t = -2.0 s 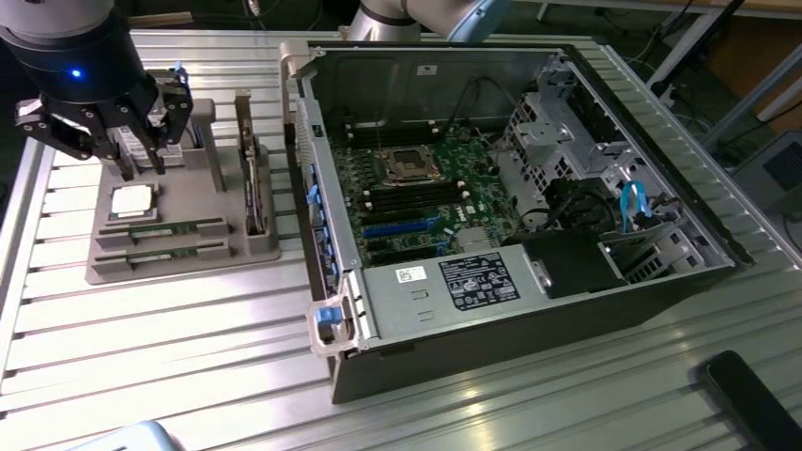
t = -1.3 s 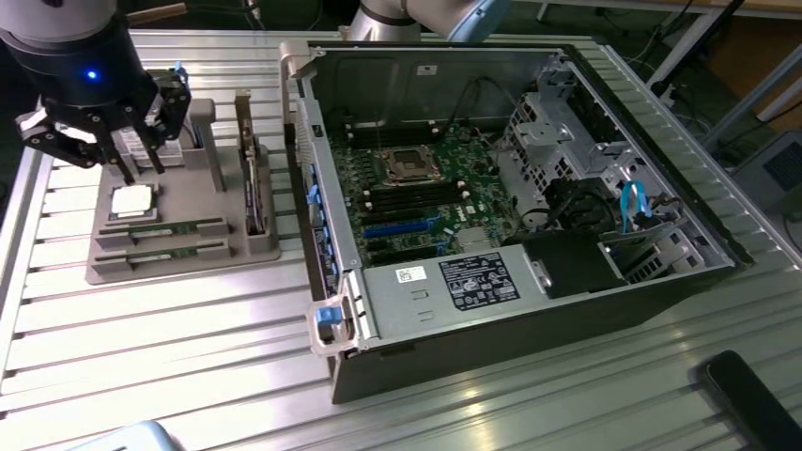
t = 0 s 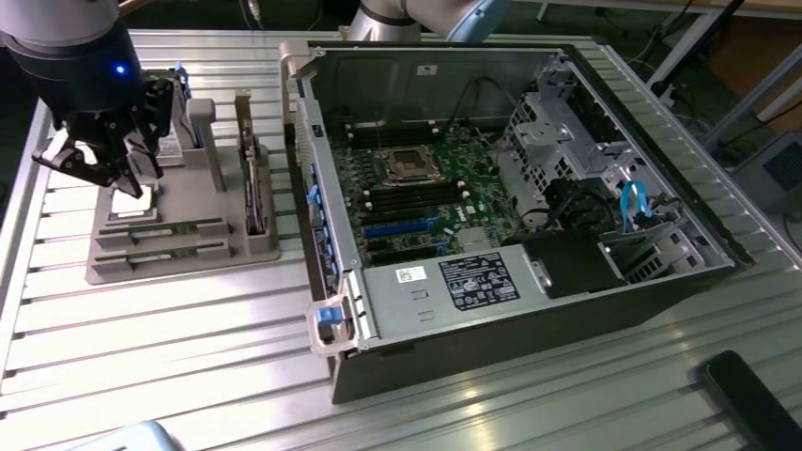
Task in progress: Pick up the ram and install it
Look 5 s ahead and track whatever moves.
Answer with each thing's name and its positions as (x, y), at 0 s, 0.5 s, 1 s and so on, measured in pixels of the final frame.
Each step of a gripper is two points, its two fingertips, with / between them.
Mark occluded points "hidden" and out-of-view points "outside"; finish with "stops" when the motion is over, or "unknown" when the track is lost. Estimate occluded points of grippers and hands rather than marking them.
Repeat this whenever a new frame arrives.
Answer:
black two-finger gripper: (138, 197)/(159, 177) (142, 198)/(157, 178) (146, 199)/(155, 178) (149, 200)/(153, 179) (150, 205)/(153, 184) (150, 212)/(153, 191) (151, 223)/(154, 201) (153, 239)/(155, 216) (154, 243)/(156, 221) stops

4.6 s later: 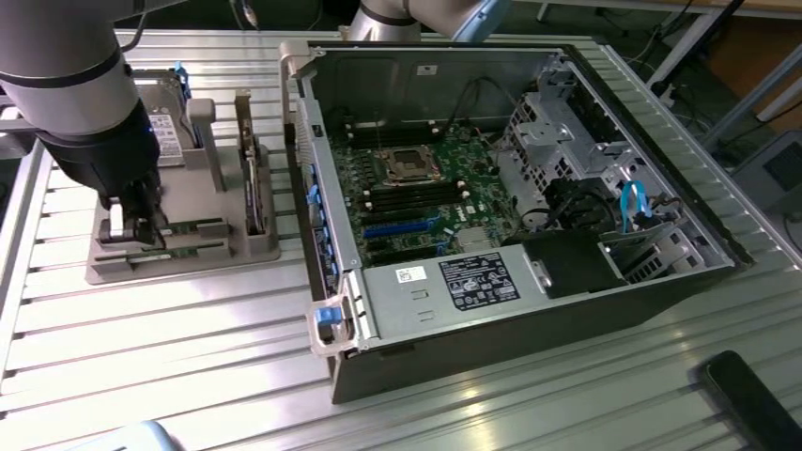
black two-finger gripper: (155, 246)/(158, 224) (157, 249)/(159, 227) (159, 252)/(160, 231) (160, 253)/(161, 233) (161, 256)/(163, 236) (163, 258)/(164, 238) (163, 258)/(165, 239) (164, 258)/(165, 239) (165, 259)/(166, 240) (165, 261)/(167, 243) (166, 257)/(167, 248)

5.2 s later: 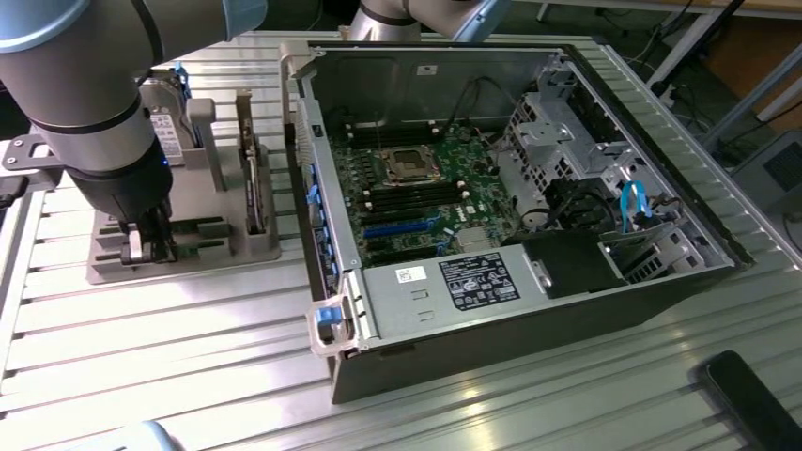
green RAM stick: (163, 254) (163, 253) (162, 251) (159, 243) (154, 234) (149, 224) (141, 210) (133, 196) (125, 181) (118, 167) (112, 153)
black two-finger gripper: (167, 256)/(167, 251) (167, 255)/(167, 250) (167, 252)/(167, 247) (164, 244)/(164, 239) (159, 235)/(159, 230) (154, 225)/(154, 220) (147, 211)/(147, 206) (140, 197)/(140, 192) (132, 183)/(133, 178) (126, 169)/(127, 164) (120, 155)/(121, 150)

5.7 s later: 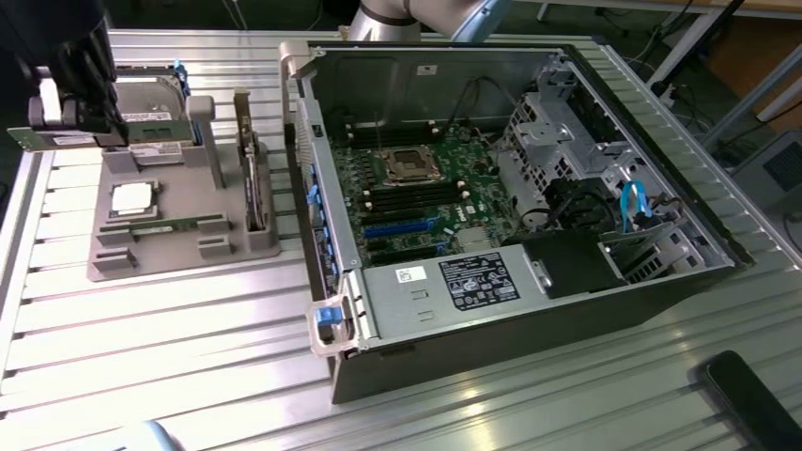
green RAM stick: (103, 134) (111, 128) (120, 122) (129, 115) (140, 109) (165, 104) (190, 99) (211, 97) (244, 96) (284, 95) (316, 94)
black two-finger gripper: (112, 137)/(113, 132) (120, 130)/(121, 125) (129, 124)/(130, 119) (137, 118)/(138, 113) (149, 112)/(150, 107) (174, 107)/(174, 102) (198, 101)/(198, 96) (217, 101)/(217, 96) (250, 99)/(250, 94) (292, 98)/(292, 93) (324, 97)/(323, 92)

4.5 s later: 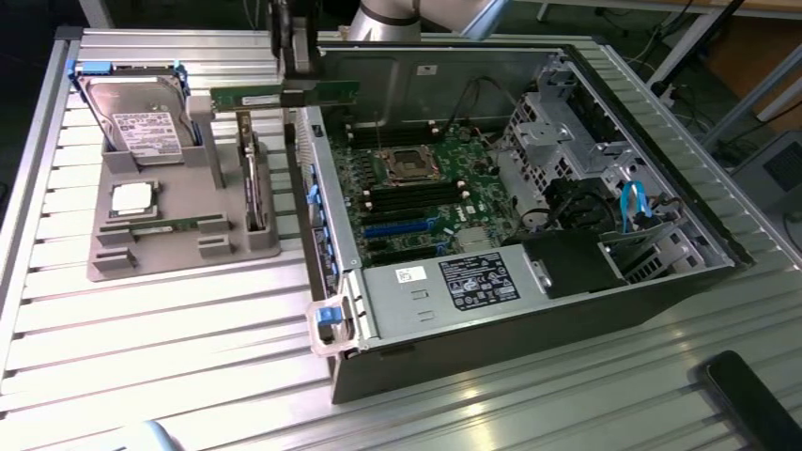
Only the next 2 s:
green RAM stick: (284, 95) (316, 94) (347, 93) (378, 93) (410, 92)
black two-finger gripper: (292, 98)/(292, 93) (324, 97)/(323, 92) (355, 96)/(355, 91) (387, 95)/(386, 90) (418, 94)/(417, 89)

